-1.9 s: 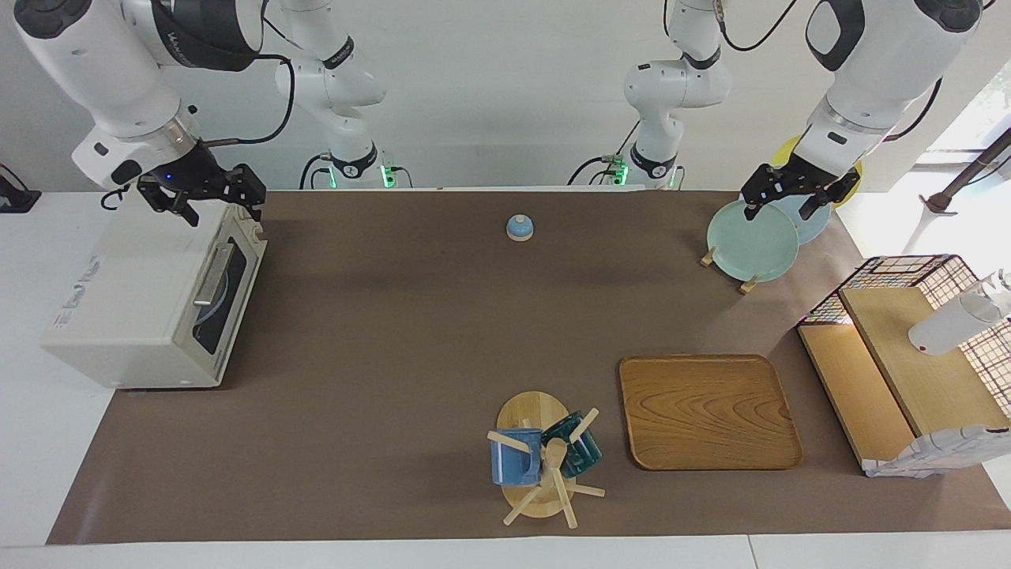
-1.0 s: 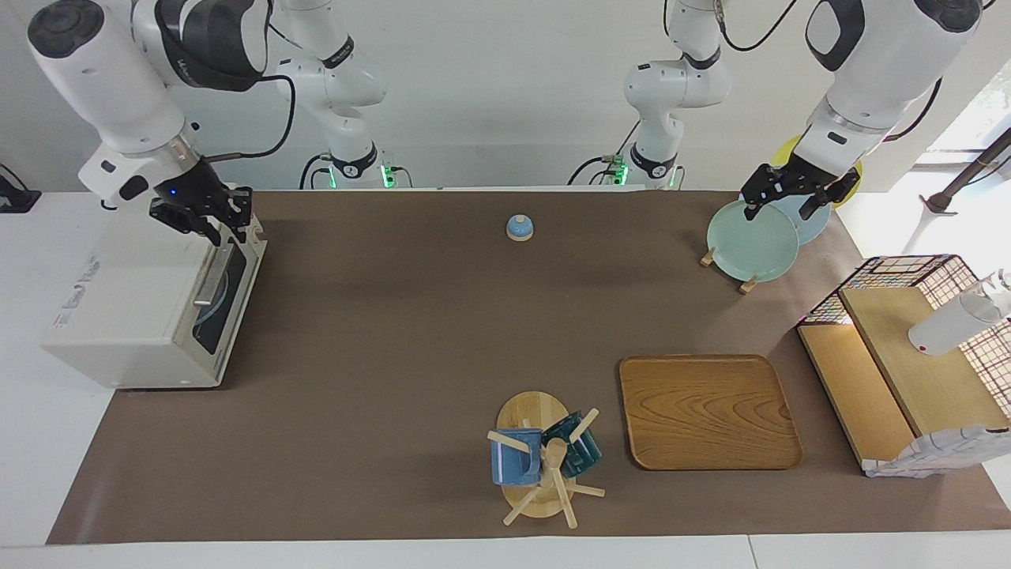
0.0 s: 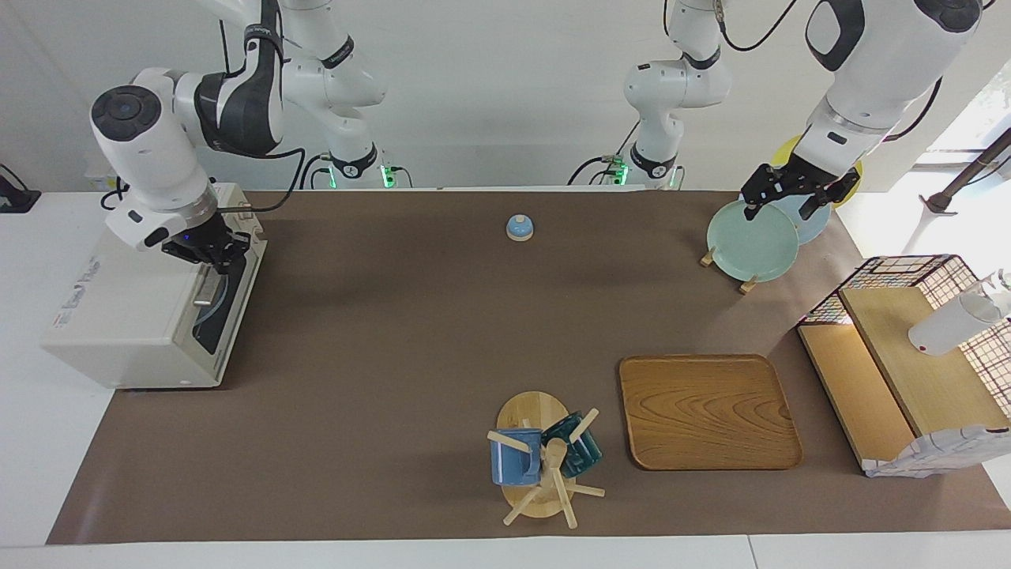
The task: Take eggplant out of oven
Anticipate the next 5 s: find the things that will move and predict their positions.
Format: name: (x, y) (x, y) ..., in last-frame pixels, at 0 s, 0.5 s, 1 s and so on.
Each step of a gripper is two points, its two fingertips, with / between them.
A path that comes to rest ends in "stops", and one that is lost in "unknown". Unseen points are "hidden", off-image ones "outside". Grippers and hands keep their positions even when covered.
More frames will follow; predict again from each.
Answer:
oven door: (223, 296) (225, 295) (230, 294) (248, 297) (266, 307) (274, 318) stops
light blue plate: (188, 291) (188, 291) (189, 291) (203, 292) (215, 292) (224, 295) (227, 296) (229, 296) (229, 296) (229, 296) (259, 294)
purple eggplant: hidden hidden (185, 291) (197, 291) (210, 292) (222, 294) (227, 294) (228, 294) (229, 294) (230, 293) (251, 294)
robot's right gripper: (222, 270)/(222, 270) (216, 272)/(217, 272) (233, 276)/(234, 276) (292, 304)/(292, 304) (312, 321)/(312, 321) (319, 322)/(319, 322) (315, 311)/(330, 310) (254, 284)/(283, 283) (251, 290)/(278, 288) (259, 296)/(281, 295) (285, 282)/(287, 281)

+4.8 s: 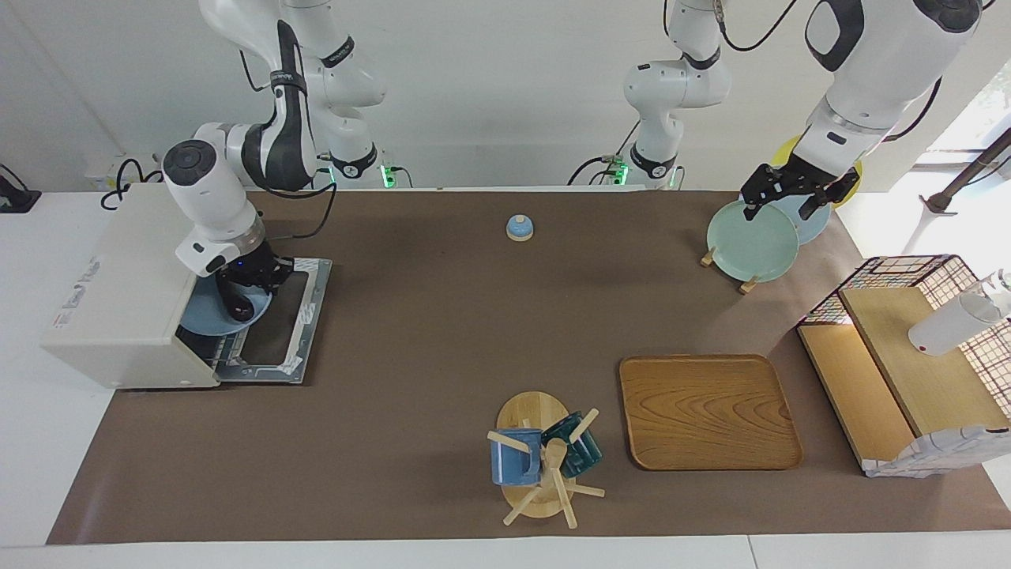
oven door: (275, 319) (275, 319) (275, 319) (275, 319) (275, 319) (275, 319) (275, 319) (275, 319) (265, 308) (236, 298) (223, 296)
light blue plate: (227, 296) (306, 291) (446, 291) (508, 302) (512, 314) stops
purple eggplant: (231, 292) (281, 297) (424, 295) (494, 304) (505, 315) stops
robot's left gripper: (752, 216)/(803, 215) (752, 216)/(803, 215) (755, 218)/(807, 216) (759, 222)/(812, 220) (761, 226)/(814, 224) (739, 233)/(791, 231) (599, 269)/(648, 269) (493, 312)/(536, 315) (485, 316)/(527, 320) (489, 318)/(524, 320) (493, 319)/(518, 321)
robot's right gripper: (271, 292)/(274, 292) (344, 274)/(346, 274) (502, 268)/(503, 268) (554, 304)/(555, 304) (538, 299)/(555, 298) (384, 303)/(392, 303) (341, 316)/(343, 316) (320, 317)/(323, 316) (312, 305)/(315, 304) (239, 275)/(243, 274) (225, 253)/(235, 251)

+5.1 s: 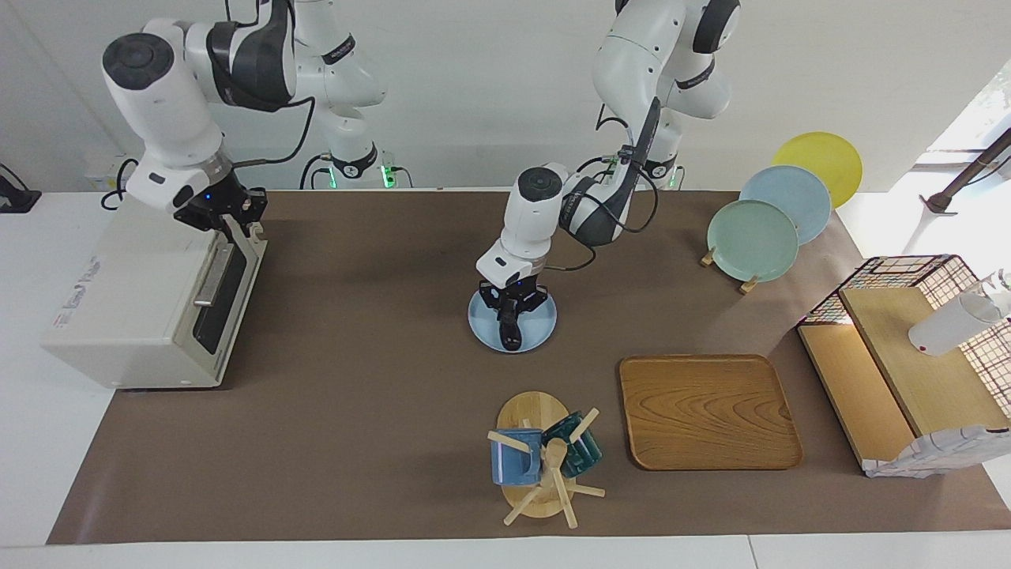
purple eggplant: (509, 319) (524, 321) (616, 337) (702, 366) (716, 397) (721, 416) stops
robot's left gripper: (497, 320)/(513, 322) (511, 322)/(525, 323) (603, 333)/(618, 331) (694, 360)/(709, 359) (706, 408)/(721, 407) (710, 412)/(727, 411) (711, 394)/(758, 393) (769, 304)/(821, 301) (760, 215)/(810, 209) (744, 223)/(793, 218) (744, 222)/(794, 217)
robot's right gripper: (230, 237)/(244, 235) (222, 208)/(242, 206) (202, 213)/(260, 207) (195, 205)/(254, 200) stops

